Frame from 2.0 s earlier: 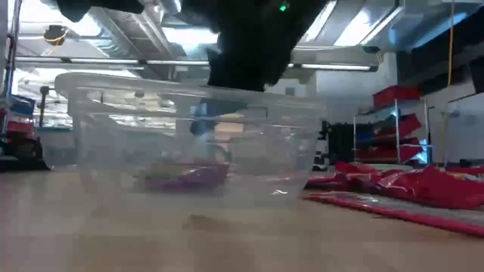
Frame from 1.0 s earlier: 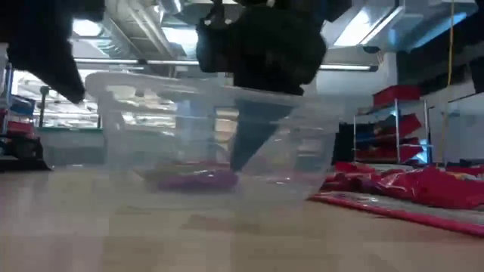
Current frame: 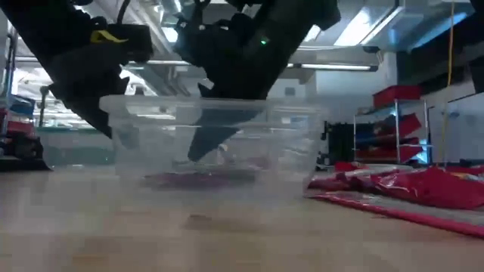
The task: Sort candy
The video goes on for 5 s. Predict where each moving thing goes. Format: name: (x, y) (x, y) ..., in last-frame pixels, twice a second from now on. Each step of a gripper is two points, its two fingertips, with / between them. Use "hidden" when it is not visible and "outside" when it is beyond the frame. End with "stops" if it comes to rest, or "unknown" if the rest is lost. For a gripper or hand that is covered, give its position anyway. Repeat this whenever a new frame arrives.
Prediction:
clear plastic bin: (215, 147) (218, 147) (218, 147) (218, 147) (218, 147) (219, 147) (224, 147) (226, 147) stops
small red candy packet: (463, 175) (463, 175) (463, 175) (463, 174) (402, 121) (243, 84) (252, 176) stops
red Skittles bag: (434, 187) (434, 187) (434, 187) (442, 189) (445, 190) (445, 190) (445, 190) (445, 191) (445, 191) (458, 189) (455, 190)
robot's left gripper: (132, 147)/(135, 149) (121, 149)/(123, 150) (122, 144)/(125, 145) (127, 144)/(130, 145) (127, 144)/(130, 145) (132, 142)/(136, 142) (132, 142)/(136, 142) (133, 141)/(137, 141) (134, 141)/(138, 140) (138, 138)/(142, 138) (138, 138)/(142, 138)
robot's right gripper: (191, 148)/(191, 148) (315, 56)/(315, 56) outside/(473, 155) outside (431, 100)/(431, 100) (253, 88)/(253, 88) (256, 140)/(262, 143) outside/(291, 3) outside/(475, 122) outside outside

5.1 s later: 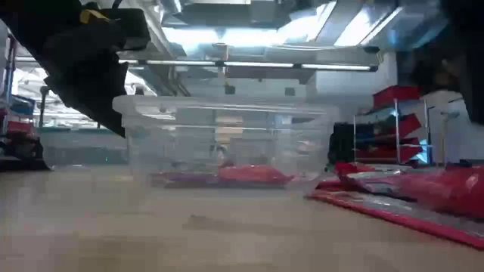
clear plastic bin: (228, 147) (228, 147) (231, 147) (233, 147) (234, 147) (234, 147) (234, 147) (243, 147) stops
red Skittles bag: (452, 190) (451, 191) (445, 195) (441, 195) (447, 189) (443, 174) (359, 50) (231, 84) (219, 161) (215, 177) (215, 177)
robot's left gripper: (138, 138)/(142, 138) (139, 138)/(143, 138) (143, 137)/(147, 137) (144, 137)/(148, 136) stops
robot's right gripper: outside outside/(472, 118) outside/(424, 167) (470, 162)/(434, 170) outside outside (401, 52)/(400, 52) (245, 88)/(245, 88) (237, 105)/(239, 115) (299, 8)/(291, 30) (462, 123)/(445, 121)

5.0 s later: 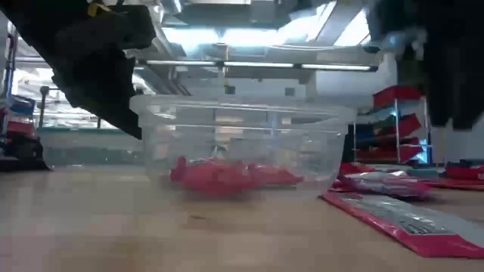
red Skittles bag: (215, 177) (215, 177) (208, 177) (202, 178) stops
purple Skittles bag: (387, 184) (389, 186) (409, 193) (428, 200) (443, 204) (449, 203) (414, 101) (408, 202) (408, 234) (408, 234) (411, 227)
flat pink and silver packet: (410, 221) (410, 221) (407, 223) (405, 225) stops
robot's right gripper: (462, 123)/(445, 121) (449, 181)/(427, 177) (447, 196)/(425, 193) (459, 111)/(424, 137) outside/(445, 142) outside/(478, 209) (415, 79)/(415, 79) (314, 18)/(314, 18) (472, 2)/(426, 9) (462, 166)/(379, 152) (439, 210)/(409, 203)

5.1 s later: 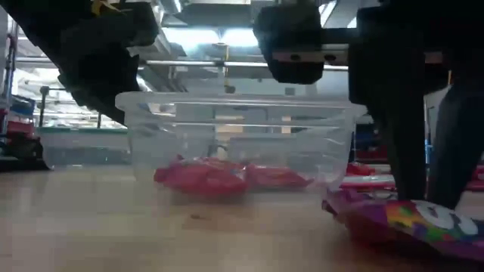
purple Skittles bag: (412, 225) (302, 14) (329, 222) (327, 224) (336, 226) (346, 229) (355, 231) (395, 218) (427, 207) stops
flat pink and silver packet: (403, 225) (405, 224) (405, 224) (405, 224) (400, 221) (395, 218) (389, 215) (406, 204) (420, 195) stops
robot's right gripper: (426, 206)/(419, 205) outside (273, 67)/(273, 67) outside (204, 104)/(204, 104) (259, 168)/(258, 168) (336, 195)/(336, 195) (447, 200)/(447, 200) (479, 138)/(479, 138) (450, 79)/(439, 83) outside/(463, 197)

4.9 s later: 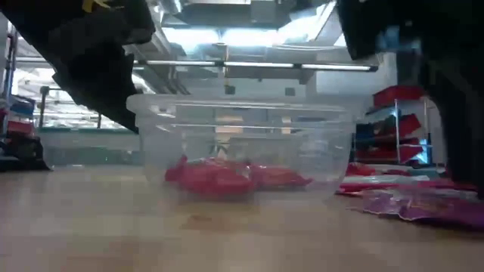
purple Skittles bag: (427, 207) (425, 201) (435, 98) (370, 128) (304, 159) (278, 172) stops
red candy bag: (357, 169) (357, 169) (357, 169) (357, 169) (357, 169) (357, 169) (357, 169) (357, 169) (357, 169) (352, 162) (349, 151)
robot's right gripper: outside/(468, 177) (481, 226)/(474, 219) (450, 91)/(449, 91) (273, 59)/(273, 59) (283, 139)/(277, 137) (281, 107)/(265, 100) (364, 49)/(355, 49) (350, 136)/(350, 133) (345, 163)/(344, 160) (348, 175)/(348, 175) (305, 91)/(305, 91)

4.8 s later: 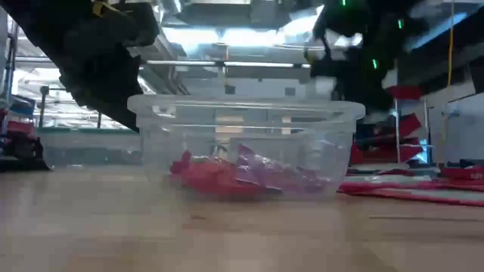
clear plastic bin: (247, 147) (247, 147) (247, 147) (247, 147) (248, 147) (254, 147) stops
purple Skittles bag: (278, 172) (278, 172) (278, 172) (278, 173) (280, 174) (286, 176) stops
red candy bag: (349, 151) hidden hidden (213, 61) (221, 126) (234, 130) (227, 131) (227, 132) (225, 128) (222, 120) (219, 122)
robot's right gripper: (330, 142)/(330, 142) (280, 1)/(280, 1) outside (199, 33)/(199, 33) (207, 93)/(207, 96) (231, 72)/(234, 99) (218, 16)/(221, 57) (195, 72)/(207, 96) (211, 98)/(215, 105) (194, 85)/(194, 85) (217, 91)/(217, 91)

